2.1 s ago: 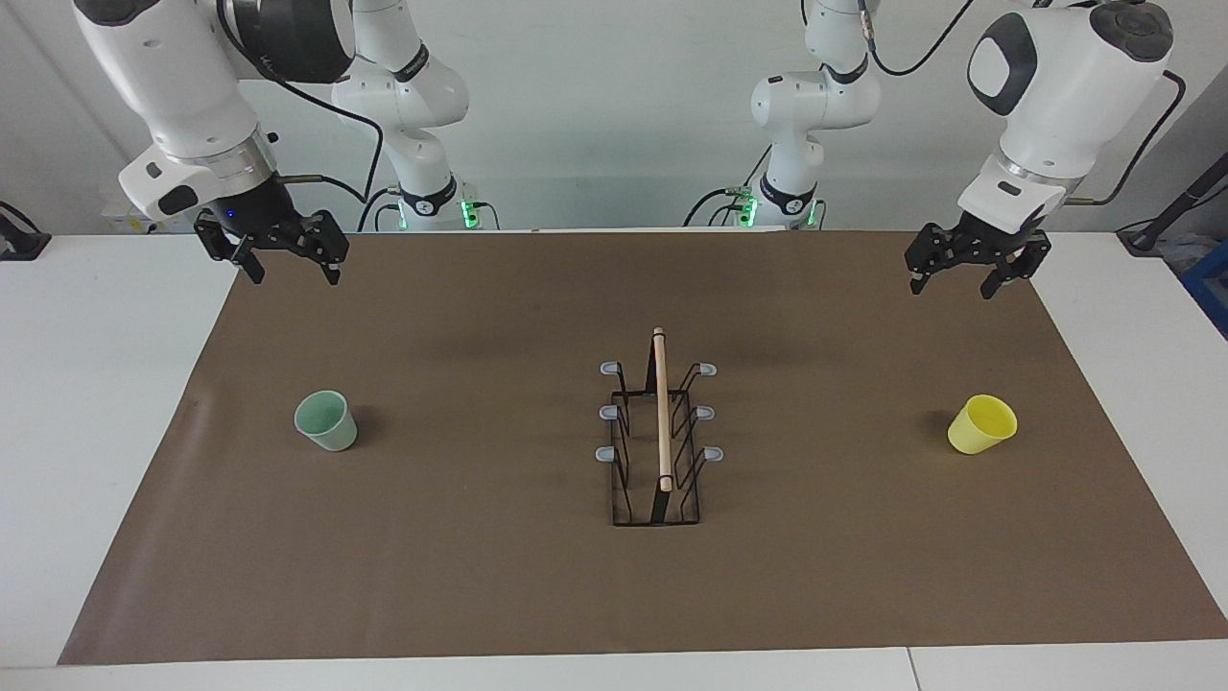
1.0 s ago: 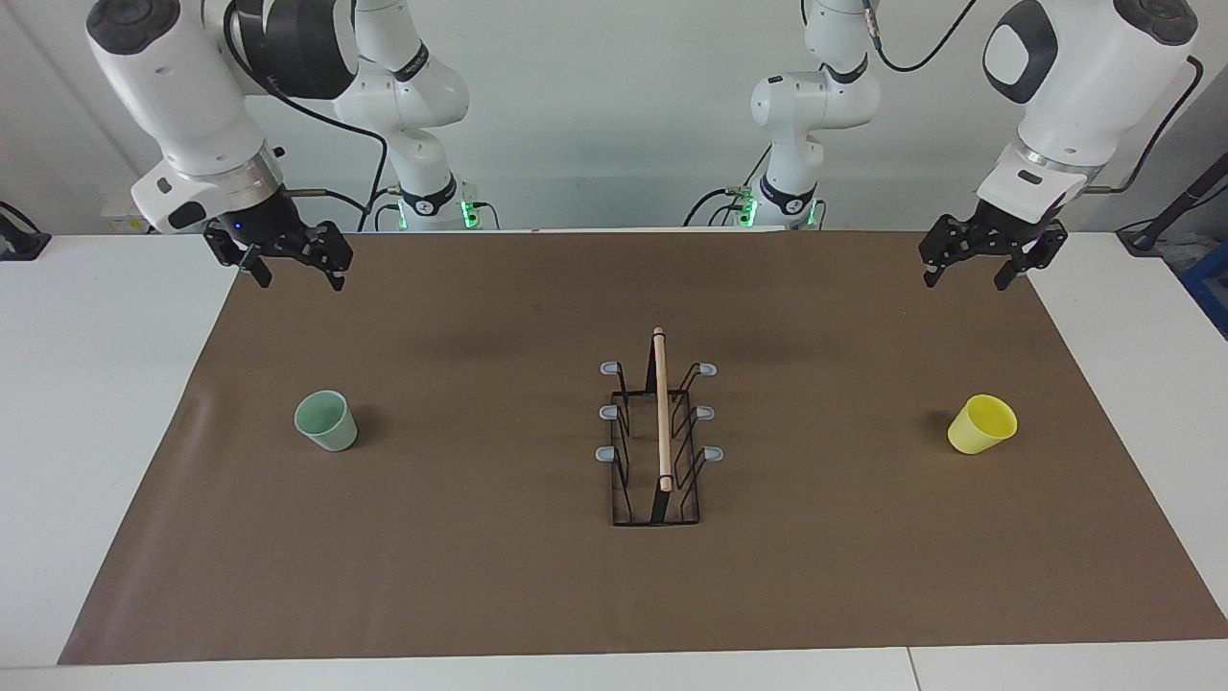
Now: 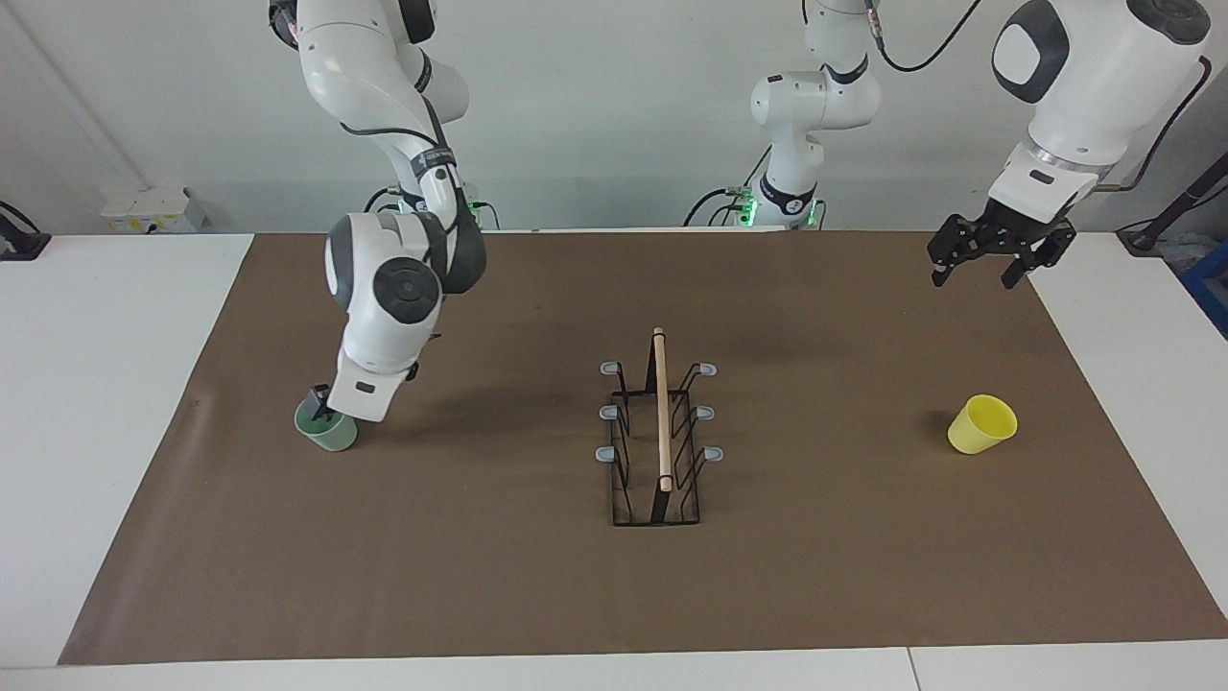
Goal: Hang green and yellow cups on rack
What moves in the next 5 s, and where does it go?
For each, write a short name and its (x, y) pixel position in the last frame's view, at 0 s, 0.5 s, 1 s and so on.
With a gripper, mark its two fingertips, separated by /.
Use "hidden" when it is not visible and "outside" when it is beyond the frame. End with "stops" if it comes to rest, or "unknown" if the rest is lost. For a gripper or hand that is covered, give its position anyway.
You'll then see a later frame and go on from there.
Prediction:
green cup: (326, 420) (326, 420) (326, 420) (326, 420) (325, 419) (323, 418) (322, 405) (353, 389) (403, 381) (447, 373) (474, 351)
robot's left gripper: (941, 280)/(1006, 282) (956, 260)/(1022, 262) (956, 261)/(1021, 263) (954, 262)/(1019, 264) (952, 262)/(1016, 264) (1004, 293)/(1064, 288) (1040, 368)/(1077, 353) (1034, 434)/(1044, 401) (1033, 465)/(1023, 424) (1039, 460)/(1010, 419) (1036, 452)/(994, 412)
robot's right gripper: (326, 415)/(381, 392) (347, 449)/(365, 401) (346, 447)/(355, 399) (335, 453)/(343, 407) (322, 456)/(330, 410) (315, 447)/(324, 415) (321, 440)/(338, 408) (337, 402)/(366, 372) (383, 400)/(417, 370) (442, 399)/(479, 364) (475, 381)/(508, 342)

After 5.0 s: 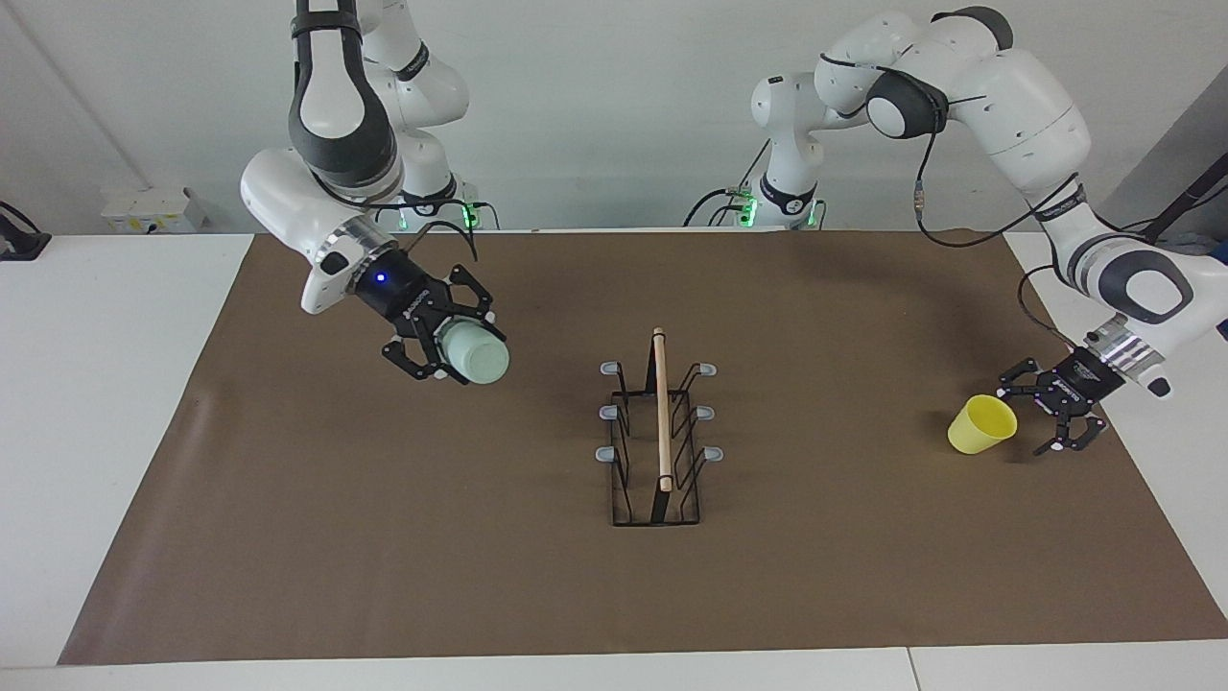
green cup: (474, 351) (559, 320) (591, 321) (604, 327) (608, 330) (608, 330) (614, 348) (616, 359) (614, 363) (610, 386) (613, 386)
yellow cup: (980, 424) (980, 424) (980, 424) (980, 424) (980, 424) (980, 426) (993, 428) (1013, 418) (1032, 399) (1006, 373) (942, 359)
robot's left gripper: (1036, 452)/(994, 412) (1029, 448)/(983, 409) (1021, 440)/(974, 403) (1013, 440)/(963, 409) (1004, 456)/(952, 428) (997, 461)/(944, 433) (998, 459)/(959, 439) (1021, 453)/(979, 432) (1044, 433)/(1000, 411) (1023, 410)/(986, 384) (961, 393)/(937, 365)
robot's right gripper: (475, 381)/(508, 342) (560, 351)/(593, 314) (591, 348)/(622, 312) (605, 356)/(636, 320) (606, 356)/(636, 320) (607, 356)/(637, 319) (615, 374)/(642, 340) (616, 384)/(643, 350) (611, 387)/(640, 353) (599, 391)/(638, 348) (528, 401)/(578, 362)

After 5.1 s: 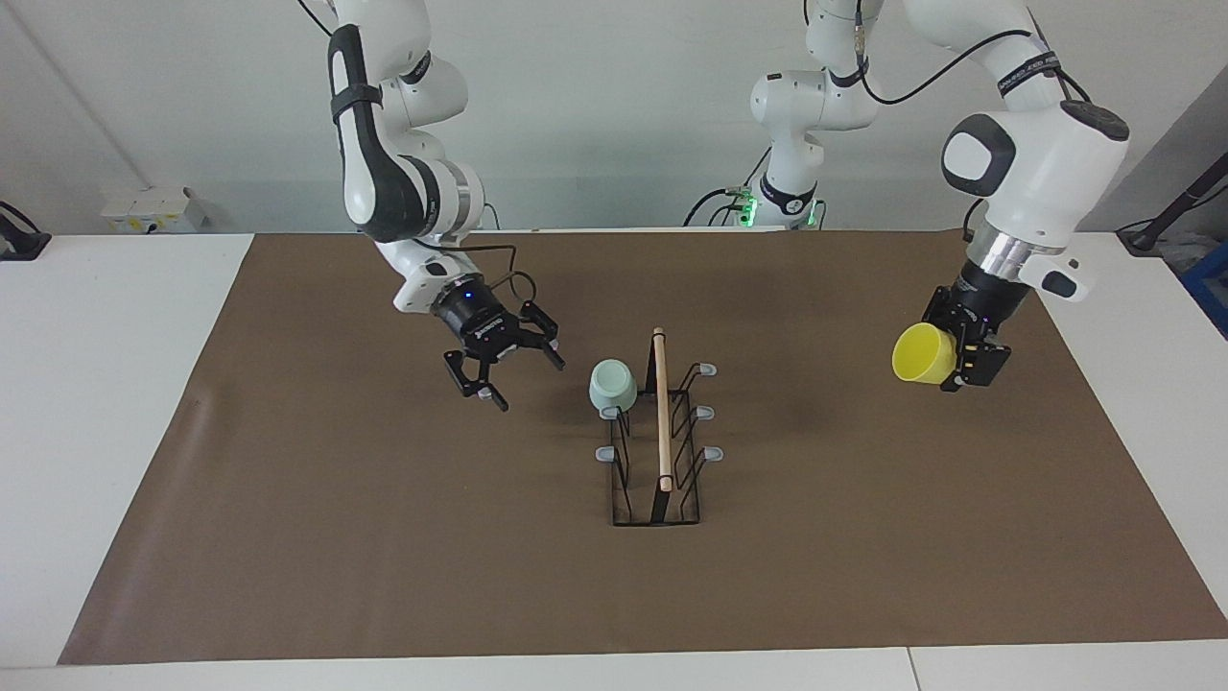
yellow cup: (925, 355) (878, 355) (840, 349) (800, 343) (769, 344) (727, 353) (710, 351) (701, 367) (697, 383) stops
robot's left gripper: (949, 391)/(928, 362) (900, 391)/(894, 362) (855, 380)/(858, 351) (811, 366)/(824, 340) (780, 371)/(800, 346) (731, 380)/(756, 357) (715, 377)/(741, 355) (701, 369)/(733, 343) (682, 355)/(722, 326) (716, 333)/(757, 293) (795, 316)/(845, 278)
robot's right gripper: (510, 407)/(562, 369) (444, 426)/(498, 386) (392, 422)/(449, 382) (328, 408)/(383, 363) (272, 381)/(336, 342) (264, 340)/(337, 324) (269, 274)/(340, 271) (251, 239)/(323, 239) stops

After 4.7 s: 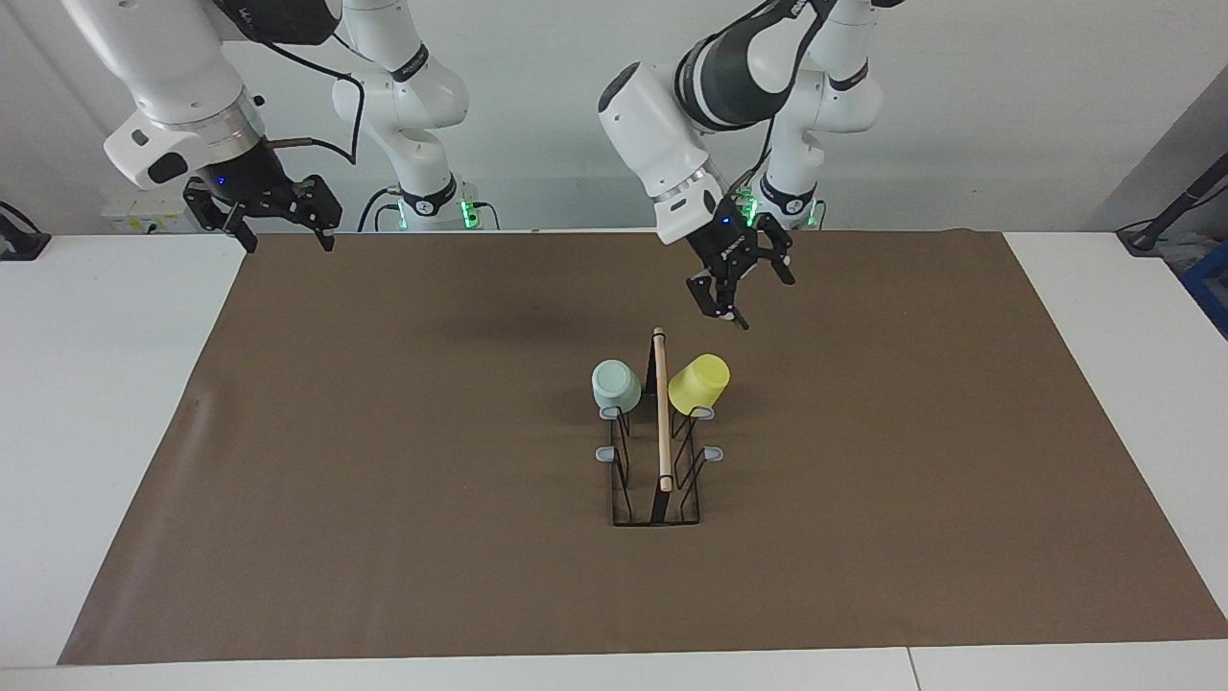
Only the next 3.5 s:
robot's left gripper: (747, 326)/(790, 284) (838, 304)/(895, 275) (873, 298)/(933, 292) (922, 276)/(985, 274) (910, 269)/(975, 267) (912, 265)/(976, 264) (921, 260)/(985, 258) (920, 250)/(984, 249)
robot's right gripper: (255, 246)/(326, 245) (255, 246)/(326, 245) (255, 246)/(326, 245) (254, 247)/(326, 246) (245, 262)/(319, 261) (238, 263)/(312, 263) stops

